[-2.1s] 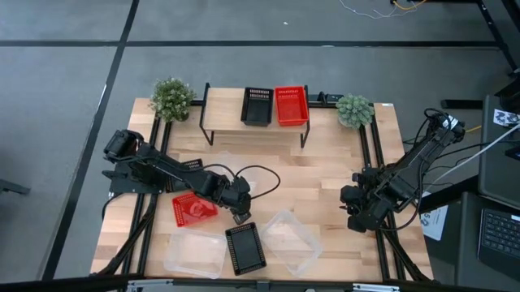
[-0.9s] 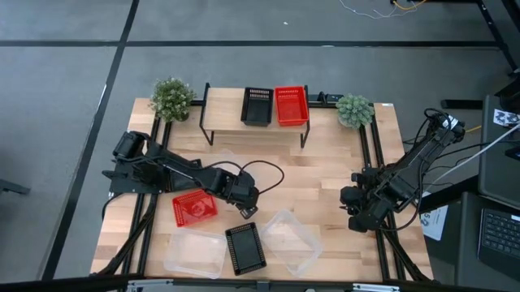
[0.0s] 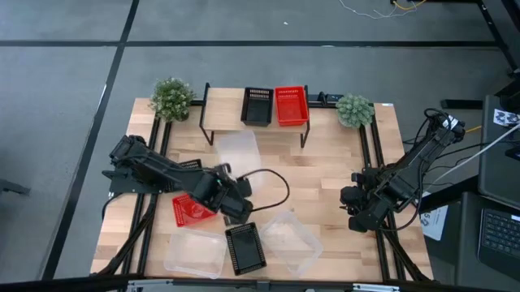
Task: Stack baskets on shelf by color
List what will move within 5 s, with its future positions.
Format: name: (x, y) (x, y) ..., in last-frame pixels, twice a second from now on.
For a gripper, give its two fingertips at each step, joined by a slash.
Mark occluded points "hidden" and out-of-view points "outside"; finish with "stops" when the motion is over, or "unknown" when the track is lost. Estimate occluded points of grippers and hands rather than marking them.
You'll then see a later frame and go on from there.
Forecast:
clear plastic bin: (240, 161) (223, 113) (214, 95) (220, 97) (224, 103) stops
robot's left gripper: (238, 190)/(238, 190) (213, 131)/(213, 131) (206, 118)/(206, 118) (214, 122)/(214, 122) (215, 125)/(215, 125) (215, 122)/(215, 124) (216, 116)/(216, 120) (216, 116)/(216, 120) (219, 112)/(219, 116) (220, 111)/(220, 115) (221, 125)/(221, 129)

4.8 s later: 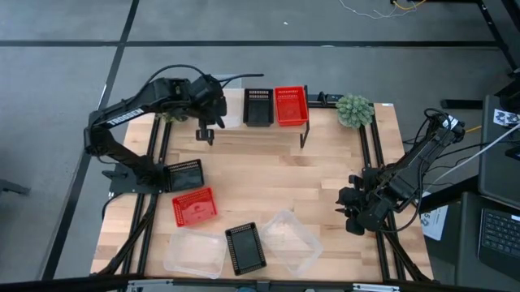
black plastic basket: (184, 175) (184, 175) (184, 175) (187, 176) (207, 174) (231, 171) stops
red plastic basket: (195, 207) (195, 207) (195, 207) (195, 207) (195, 207) (199, 206) (209, 204) (228, 202) (239, 201) stops
robot's left gripper: (218, 111)/(218, 115) (222, 147)/(222, 151) (199, 171)/(200, 174) (192, 175)/(193, 178) (242, 168)/(243, 171) (220, 191)/(221, 194) (208, 200)/(209, 203) (259, 191)/(260, 195) (227, 192)/(228, 195) (206, 174)/(208, 177) (209, 169)/(211, 171)

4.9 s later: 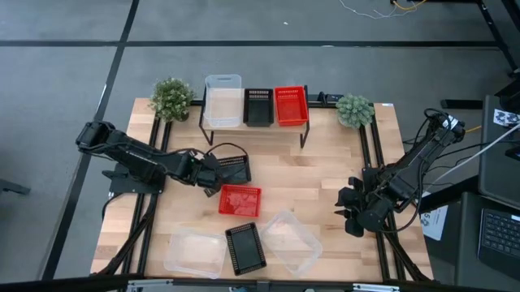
clear plastic bin: (291, 243) (291, 243) (298, 236) (306, 230) (313, 225) (314, 223) (314, 223) (314, 223) (314, 223) (314, 223) (315, 218)
robot's left gripper: (209, 168)/(211, 171) (208, 176)/(210, 180) (206, 174)/(208, 178) (208, 175)/(209, 179) (209, 175)/(210, 178) (210, 177)/(211, 181) (216, 181)/(216, 185) (218, 188)/(218, 191) stops
robot's right gripper: (335, 213)/(336, 207) (317, 223)/(316, 216) (303, 236)/(302, 229) (313, 233)/(312, 227) (324, 218)/(323, 211) (325, 234)/(324, 226) (335, 247)/(335, 239) (333, 262)/(329, 256) (340, 247)/(335, 241) (338, 236)/(334, 230) (336, 237)/(336, 236)

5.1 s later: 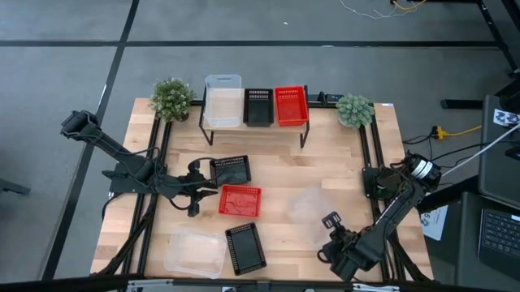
clear plastic bin: (315, 217) (306, 218) (277, 177) (241, 110) (213, 79) (219, 78) (229, 82) (232, 83) (234, 82) (231, 89) (227, 94)
robot's right gripper: (334, 236)/(334, 235) (326, 239)/(326, 239) (294, 211)/(294, 211) (247, 147)/(247, 147) (218, 105)/(218, 105) (230, 109)/(230, 109) (235, 110)/(235, 110) (236, 111)/(236, 110) (238, 109)/(238, 109) (237, 109)/(238, 107) (234, 109)/(236, 104)

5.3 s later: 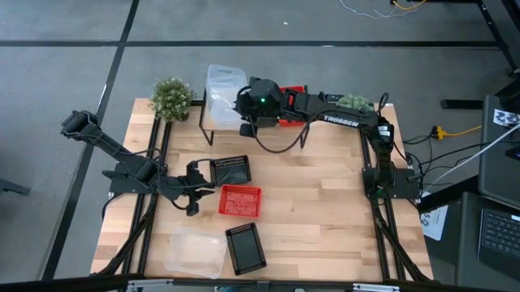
robot's left gripper: (215, 188)/(215, 192) (218, 181)/(219, 184) (208, 129)/(210, 132) (197, 98)/(199, 100) (210, 91)/(211, 93) (217, 102)/(219, 107) (219, 107)/(220, 113) (219, 106)/(220, 113) (217, 104)/(217, 108) (217, 102)/(217, 103) (221, 103)/(221, 104)
robot's right gripper: (234, 108)/(234, 103) (244, 106)/(246, 100) (285, 137)/(287, 132) (295, 155)/(296, 150) (298, 161)/(299, 155) (299, 162)/(300, 157) (300, 167)/(301, 161) stops

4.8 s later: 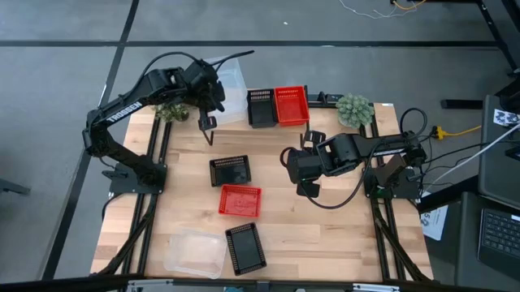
clear plastic bin: (224, 85) (227, 85) (227, 86) (226, 89) (225, 91) (225, 94) stops
robot's left gripper: (218, 103)/(218, 103) (222, 103)/(222, 103) (222, 103)/(222, 103) (222, 102)/(223, 104) (225, 102)/(226, 106) (222, 103)/(223, 107) (210, 104)/(210, 108) (217, 97)/(218, 100) (210, 129)/(211, 133) (207, 159)/(207, 162) (197, 164)/(197, 168)
robot's right gripper: (300, 167)/(301, 161) (300, 167)/(301, 161) (300, 167)/(301, 161) (300, 167)/(301, 161) (300, 167)/(301, 161) (300, 167)/(301, 161) (300, 167)/(301, 161) (300, 167)/(300, 161) (283, 167)/(284, 161) (268, 151)/(269, 145) (263, 132)/(263, 127)

